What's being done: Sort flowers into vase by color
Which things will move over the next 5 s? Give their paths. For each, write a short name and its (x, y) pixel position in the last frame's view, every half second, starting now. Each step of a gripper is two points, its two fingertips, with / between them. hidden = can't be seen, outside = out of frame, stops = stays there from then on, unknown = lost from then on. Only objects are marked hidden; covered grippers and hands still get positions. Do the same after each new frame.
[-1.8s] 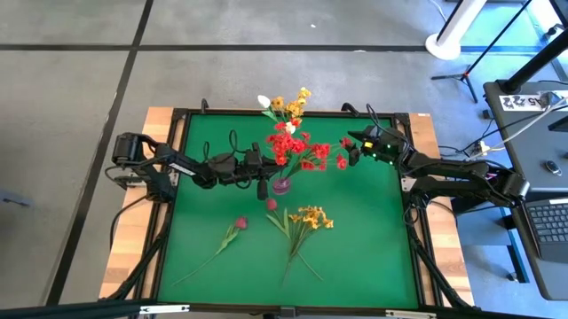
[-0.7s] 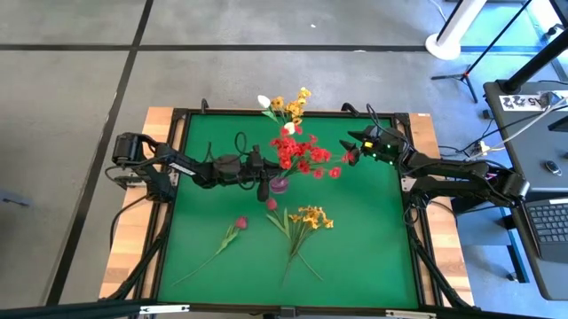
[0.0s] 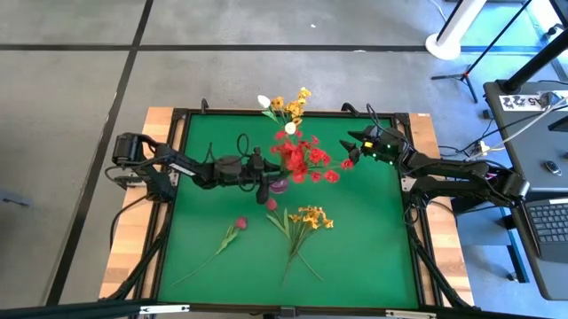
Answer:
pink tulip: (221, 245) (221, 245) (221, 245) (221, 245) (221, 245) (221, 245) (225, 229) (233, 210) (244, 192) (253, 174) (263, 158)
robot's left gripper: (286, 170)/(287, 175) (280, 166)/(283, 177) (256, 178)/(259, 189) (231, 215)/(234, 223) (224, 237)/(228, 245) (220, 245)/(225, 254) (220, 240)/(220, 240) (244, 197)/(244, 197) (263, 206)/(263, 206) (268, 168)/(268, 168) (270, 165)/(270, 165)

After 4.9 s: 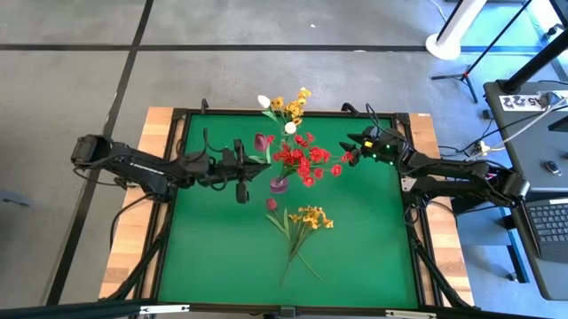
pink tulip: (262, 158) (273, 162) (272, 157) (272, 158) (253, 152) (231, 195) (233, 225) stops
robot's left gripper: (270, 164)/(270, 164) (278, 170)/(278, 170) (277, 163)/(278, 166) (277, 162)/(278, 163) (263, 157)/(263, 157) (230, 195)/(230, 195) (223, 219)/(226, 222) (258, 226)/(260, 233) (293, 240)/(296, 248) (293, 240)/(297, 247) (295, 239)/(296, 241)

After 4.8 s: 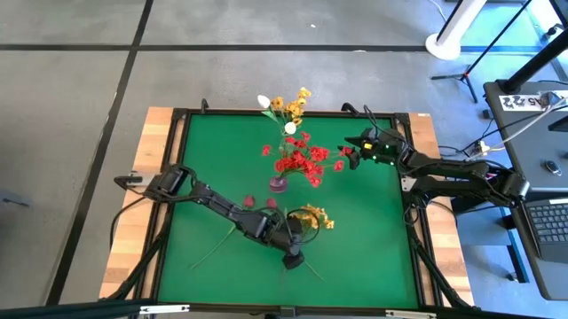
yellow flower bunch: (305, 231) (303, 220) (298, 203) (290, 163) (310, 134) (331, 105) (343, 105) (352, 111) (357, 101) (360, 87) (363, 73)
robot's left gripper: (293, 238)/(296, 245) (300, 239)/(300, 239) (270, 203)/(270, 203) (262, 155)/(262, 155) (290, 100)/(290, 100) (298, 80)/(298, 80) (317, 78)/(317, 78) (327, 92)/(327, 92) (327, 94)/(327, 94) (315, 98)/(318, 104) (265, 93)/(269, 100)
robot's right gripper: (338, 146)/(345, 139) (338, 146)/(345, 139) (338, 146)/(345, 139) (337, 148)/(339, 138) (375, 144)/(371, 127) (364, 131)/(362, 113) (338, 118)/(337, 99) (317, 113)/(317, 94) (315, 107)/(315, 102) (320, 99)/(321, 98) (336, 79)/(336, 78)

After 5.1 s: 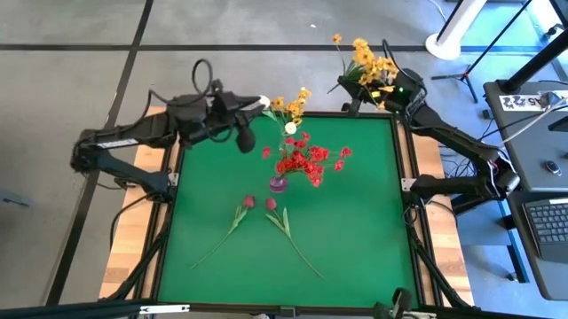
yellow flower bunch: (364, 70) (352, 81) (339, 93) (329, 102) (327, 101) (324, 101) (317, 103) (309, 106) (302, 108) (298, 111) (297, 114)
robot's left gripper: (260, 98)/(264, 105) (254, 118)/(257, 123) (249, 125)/(252, 129) (249, 133)/(252, 136) (252, 137)/(256, 141) stops
robot's right gripper: (338, 79)/(339, 79) (326, 96)/(327, 96) (306, 114)/(306, 114) (304, 112)/(304, 112) (301, 113)/(301, 112) (300, 114)/(300, 113) (298, 118)/(298, 117) (289, 122)/(289, 121) (290, 116)/(291, 116) (289, 122)/(289, 121) (288, 128)/(289, 120)

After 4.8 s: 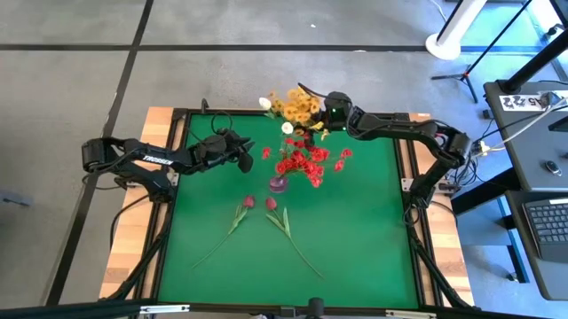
pink tulip: (231, 227) (231, 227) (231, 227) (231, 227) (231, 227) (231, 227) (232, 225) (237, 220) (248, 179) (240, 162) (259, 153)
robot's left gripper: (251, 140)/(255, 143) (251, 140)/(254, 144) (250, 142)/(253, 145) (255, 150)/(257, 154) (239, 174)/(242, 178) (229, 217)/(232, 221) (228, 235)/(232, 239) (226, 230)/(227, 230) (246, 187)/(246, 187) (255, 178)/(255, 178) (270, 163)/(270, 163)
robot's right gripper: (288, 126)/(288, 121) (294, 131)/(297, 117) (311, 131)/(317, 114) (338, 123)/(350, 108) (341, 135)/(353, 122) (340, 134)/(353, 121) (340, 133)/(352, 120) (340, 134)/(352, 121) (340, 135)/(352, 122) stops

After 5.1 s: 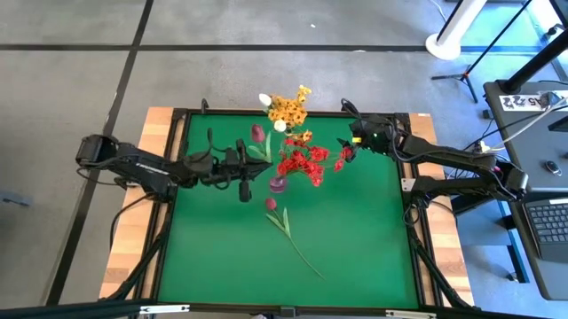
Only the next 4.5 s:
robot's left gripper: (272, 164)/(272, 164) (277, 167)/(277, 167) (277, 166)/(279, 172) (259, 160)/(266, 172) (228, 177)/(237, 186) (235, 191)/(240, 197) (240, 194)/(244, 198) (240, 183)/(244, 188) (244, 178)/(248, 182) (245, 185)/(249, 189)
robot's right gripper: (338, 138)/(349, 125) (338, 138)/(349, 125) (338, 138)/(349, 125) (338, 138)/(349, 125) (348, 144)/(359, 131) (362, 159)/(368, 144) (349, 201)/(348, 182) (323, 237)/(321, 217) (295, 241)/(297, 222) (284, 241)/(290, 223)

